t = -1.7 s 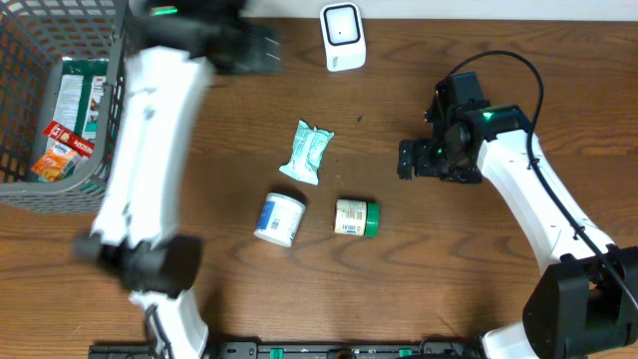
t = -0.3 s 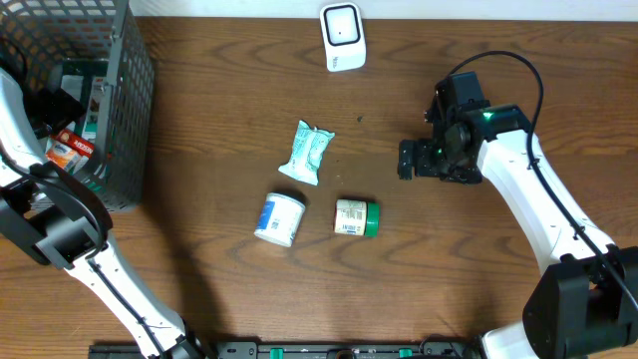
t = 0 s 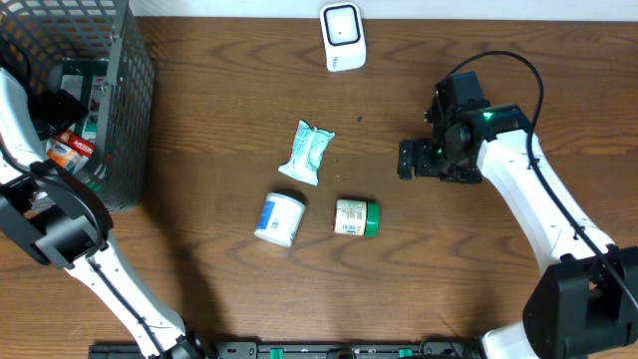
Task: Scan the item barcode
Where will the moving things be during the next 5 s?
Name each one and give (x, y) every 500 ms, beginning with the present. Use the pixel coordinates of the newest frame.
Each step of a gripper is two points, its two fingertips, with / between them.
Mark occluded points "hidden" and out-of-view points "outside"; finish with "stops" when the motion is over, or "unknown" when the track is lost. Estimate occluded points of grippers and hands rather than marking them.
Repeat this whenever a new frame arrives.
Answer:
robot's left gripper: (44, 158)/(83, 127) (57, 169)/(94, 141) (60, 168)/(85, 150) (62, 169)/(85, 152) (66, 151)/(70, 147) outside/(9, 69) (35, 150)/(73, 119) (44, 179)/(77, 148) (56, 180)/(77, 161) (16, 143)/(36, 124) (116, 102)/(143, 88)

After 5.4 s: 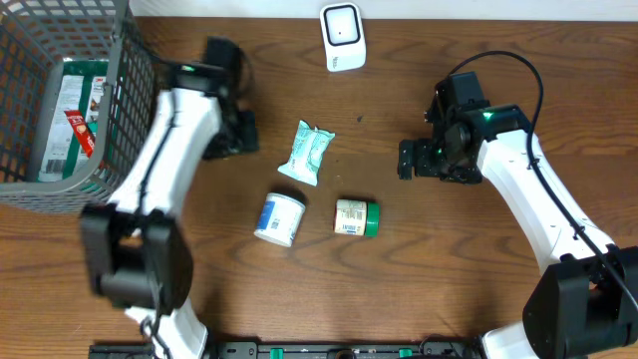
red stick sachet: (83, 139) (83, 139) (83, 139) (83, 139) (83, 139) (81, 141) (79, 147) (70, 160) (94, 148) (118, 137) (152, 133)
large green and white flat package: (76, 120) (76, 120) (76, 120) (76, 120) (76, 120) (76, 120) (76, 120) (69, 118) (91, 101) (114, 83) (147, 79)
robot's left gripper: (224, 157)/(249, 154) (215, 131)/(261, 125) (36, 83)/(86, 51) (43, 134)/(91, 112) (80, 148)/(125, 136) (69, 146)/(111, 139) (62, 149)/(104, 141) (65, 160)/(78, 154) (67, 158)/(71, 156) outside/(4, 74) (168, 95)/(173, 94)

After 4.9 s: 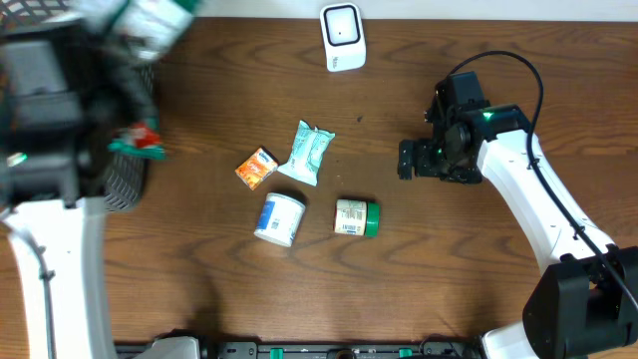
red stick sachet: (138, 128) (209, 152) (244, 173) (248, 181) stops
large green and white flat package: (132, 70) (209, 117) (224, 143) (212, 149) stops
robot's left gripper: (130, 88)/(136, 86) (227, 151)/(232, 150) (219, 166)/(253, 155) (210, 143)/(248, 132) (191, 130)/(234, 120) (226, 135)/(227, 135) (304, 167)/(306, 168) (335, 206)/(337, 206) (338, 207)/(340, 208) (340, 203)/(343, 204) (333, 211)/(337, 213)
robot's right gripper: (400, 169)/(447, 173) (400, 169)/(447, 173) (400, 169)/(447, 173) (400, 169)/(447, 173) (399, 164)/(446, 168) (408, 172)/(421, 175) (426, 174)/(457, 202) (402, 211)/(421, 238) (374, 214)/(394, 238) (366, 203)/(386, 229) (364, 200)/(380, 234)

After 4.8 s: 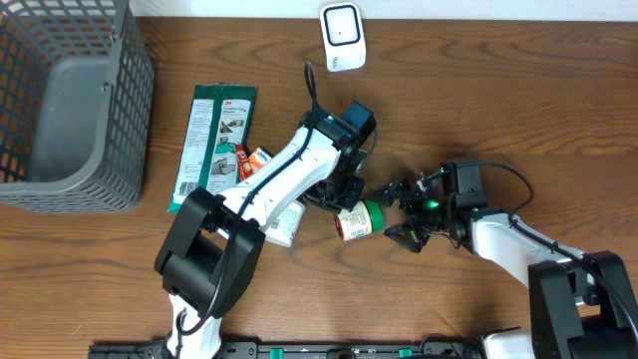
jar with green lid: (359, 219) (358, 218) (357, 218) (357, 216) (352, 227) (350, 232) (354, 227) stops
robot's left gripper: (333, 211)/(337, 213) (335, 209)/(338, 211) (334, 208)/(340, 211) (320, 169)/(332, 173) (254, 130)/(267, 131) (250, 133)/(266, 133) (280, 145)/(295, 147) (265, 142)/(281, 144) stops
robot's right gripper: (366, 198)/(384, 232) (361, 199)/(378, 231) (361, 197)/(376, 222) (362, 191)/(380, 213) (354, 187)/(373, 224) (353, 208)/(370, 250) (368, 169)/(381, 207) (376, 181)/(396, 219) (354, 198)/(376, 239) (357, 201)/(371, 245) (362, 199)/(378, 232)

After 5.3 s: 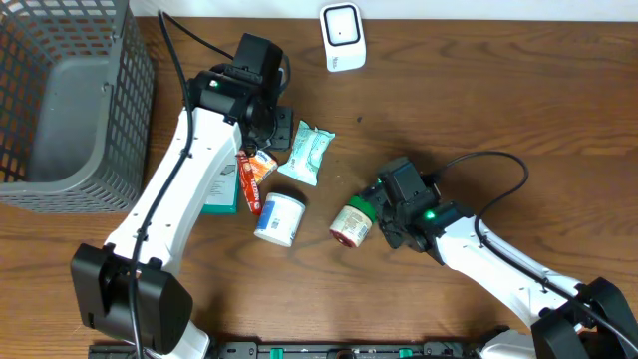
jar with green lid: (353, 221) (354, 222) (353, 222) (352, 222) (353, 222) (354, 223) (363, 205) (371, 182) (375, 188) stops
robot's left gripper: (262, 136)/(281, 138) (262, 137)/(280, 139) (247, 136)/(269, 136) (214, 126)/(252, 121) (214, 126)/(252, 120) (214, 126)/(252, 120) (214, 125)/(252, 120) (214, 123)/(252, 118) (214, 123)/(252, 117) (214, 123)/(253, 118) (168, 94)/(209, 81)
robot's right gripper: (364, 190)/(384, 224) (352, 186)/(382, 212) (374, 142)/(422, 156) (331, 197)/(377, 198) (330, 207)/(371, 206) (339, 208)/(368, 208) (349, 186)/(377, 187) (358, 160)/(387, 159) (349, 168)/(396, 167) (380, 129)/(434, 126) (358, 167)/(405, 162)

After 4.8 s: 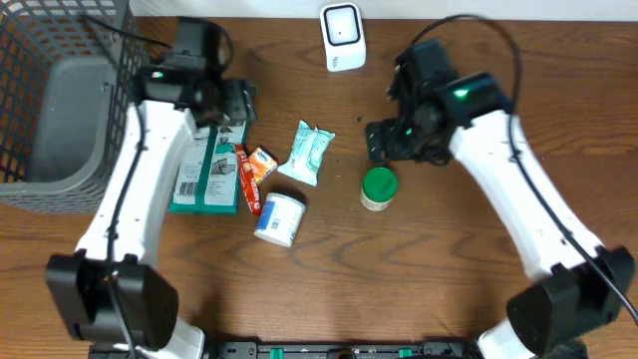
jar with green lid: (378, 188) (378, 188) (378, 188) (372, 172) (358, 130) (344, 88) (350, 9) (352, 11) (354, 14) (359, 12) (369, 5)
robot's left gripper: (204, 112)/(242, 104) (152, 88)/(195, 73) stops
robot's right gripper: (368, 156)/(418, 152) (356, 174)/(400, 168) (352, 197)/(393, 182) (362, 199)/(396, 186) (361, 186)/(387, 176) (333, 83)/(365, 73) outside outside (345, 19)/(368, 19) (342, 20)/(365, 19) (343, 5)/(365, 3)

